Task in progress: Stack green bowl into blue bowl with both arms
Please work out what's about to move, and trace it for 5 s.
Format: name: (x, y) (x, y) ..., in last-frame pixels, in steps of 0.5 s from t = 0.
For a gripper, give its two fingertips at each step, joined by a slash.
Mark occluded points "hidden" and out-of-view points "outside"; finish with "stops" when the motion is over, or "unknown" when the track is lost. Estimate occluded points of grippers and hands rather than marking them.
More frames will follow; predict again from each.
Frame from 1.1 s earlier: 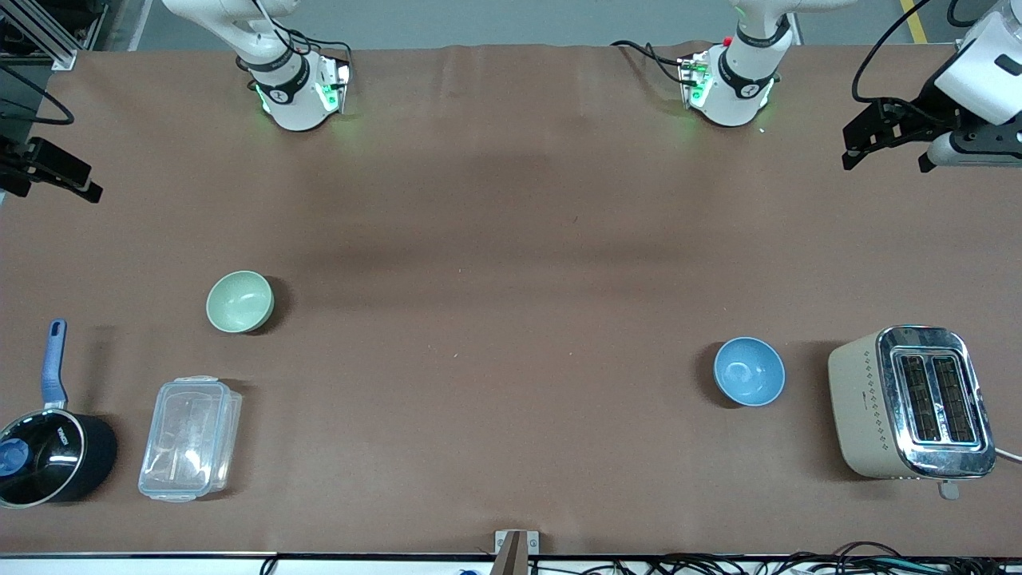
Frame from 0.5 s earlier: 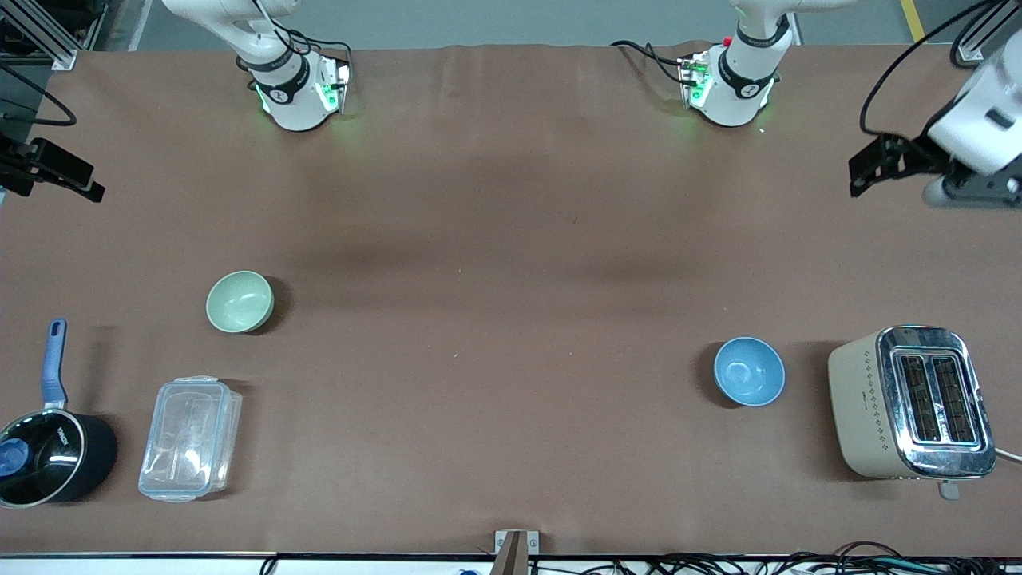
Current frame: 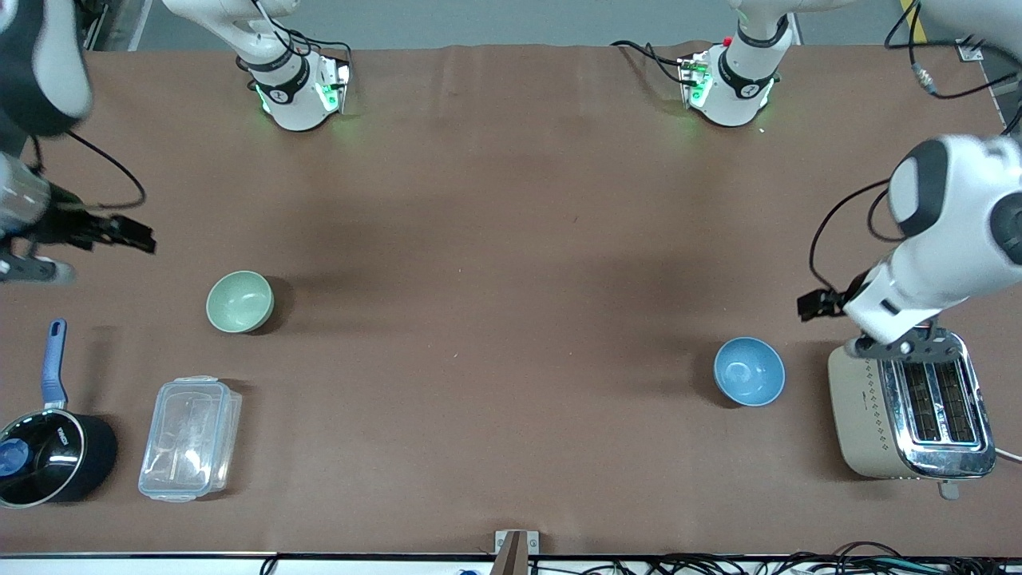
green bowl: (240, 302) (240, 302) (240, 302) (239, 300) (245, 288) (290, 274) (397, 269) (460, 272) (496, 275) (499, 278) (496, 283)
blue bowl: (749, 371) (749, 371) (739, 369) (686, 358) (576, 321) (498, 287) (491, 285) (495, 286) (495, 286) (495, 286) hidden
robot's left gripper: (806, 316)/(862, 319) (774, 350)/(812, 351) (767, 367)/(786, 367) (714, 361)/(717, 361) (599, 320)/(602, 319) (523, 281)/(526, 280) (509, 289)/(525, 286) (615, 335)/(666, 322) (769, 299)/(834, 290) (847, 217)/(921, 217) (865, 188)/(938, 187)
robot's right gripper: (92, 243)/(150, 246) (164, 285)/(209, 287) (193, 291)/(229, 293) (213, 295)/(219, 295) (199, 285)/(201, 285) (259, 271)/(262, 271) (364, 263)/(367, 263) (433, 267)/(436, 268) (471, 266)/(473, 267) (468, 270)/(470, 270) (463, 276)/(465, 277)

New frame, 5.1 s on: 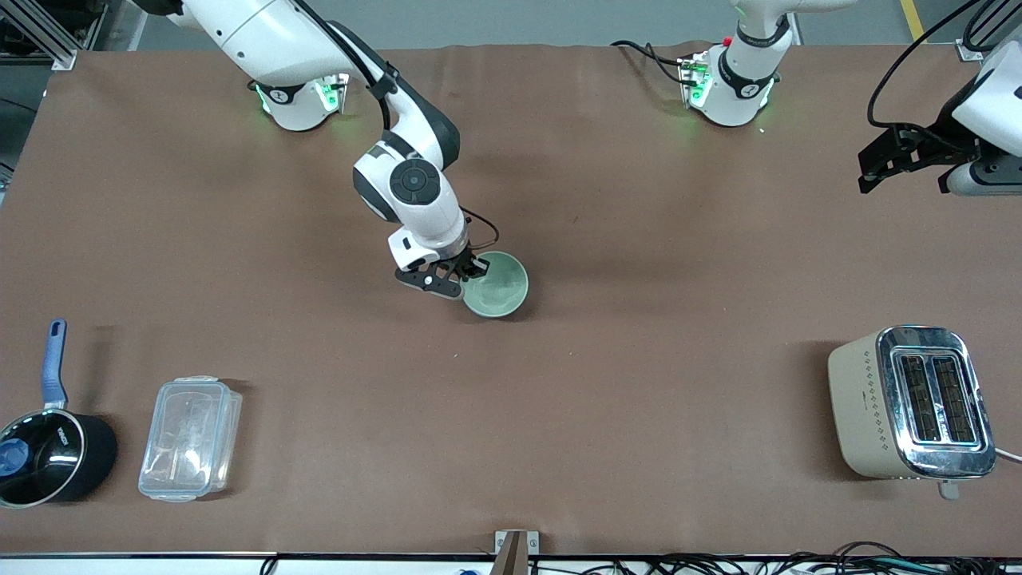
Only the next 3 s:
robot's right gripper: (464, 276)/(466, 277) (467, 271)/(468, 272) (451, 276)/(470, 283) (331, 257)/(378, 276) (118, 229)/(174, 245) outside/(56, 189) (16, 205)/(82, 213)

